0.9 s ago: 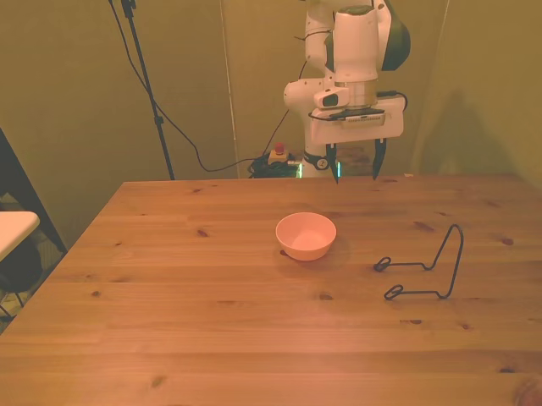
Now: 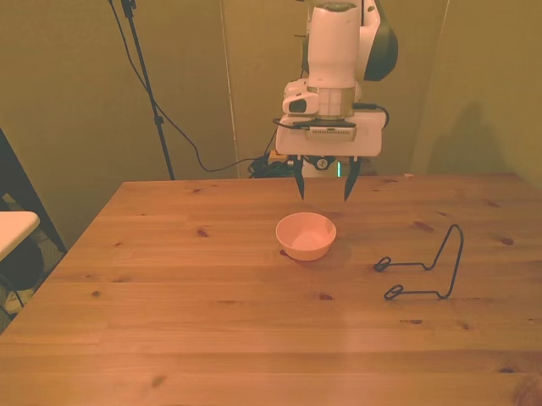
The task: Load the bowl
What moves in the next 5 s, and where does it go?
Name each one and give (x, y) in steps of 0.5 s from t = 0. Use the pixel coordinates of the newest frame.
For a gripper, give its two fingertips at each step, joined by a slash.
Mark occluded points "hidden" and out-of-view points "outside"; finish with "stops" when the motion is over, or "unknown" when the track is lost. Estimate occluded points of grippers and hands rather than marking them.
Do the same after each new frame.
pink plastic bowl: (306, 236) (306, 236) (306, 236) (306, 236) (307, 236) (314, 234) (349, 230) (384, 225) (412, 225) (415, 239) (418, 244)
gripper: (304, 195)/(343, 196) (315, 229)/(353, 232) (314, 235)/(351, 239) (320, 237)/(343, 239) (328, 238)/(336, 239) (335, 230)/(335, 230) (368, 200)/(368, 200) (423, 195)/(423, 195) (434, 206)/(434, 206) (435, 217)/(435, 217) (435, 222)/(435, 222)

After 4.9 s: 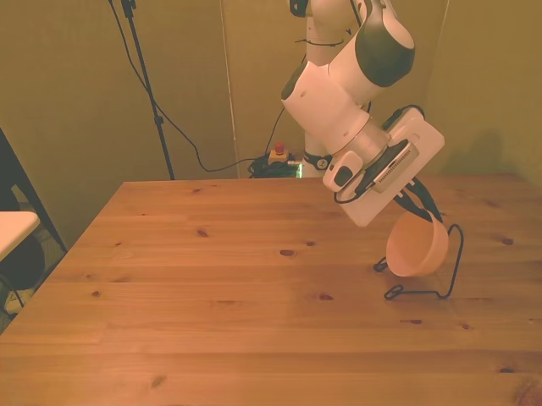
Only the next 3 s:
pink plastic bowl: (418, 244) (419, 247) (422, 250) (425, 254) (428, 256) (426, 257) (424, 259)
gripper: (434, 221)/(434, 221) (436, 221)/(436, 221) (439, 228)/(439, 228) (442, 231)/(442, 231) (443, 233)/(443, 233) (441, 237)/(441, 237) (420, 235)/(431, 224)

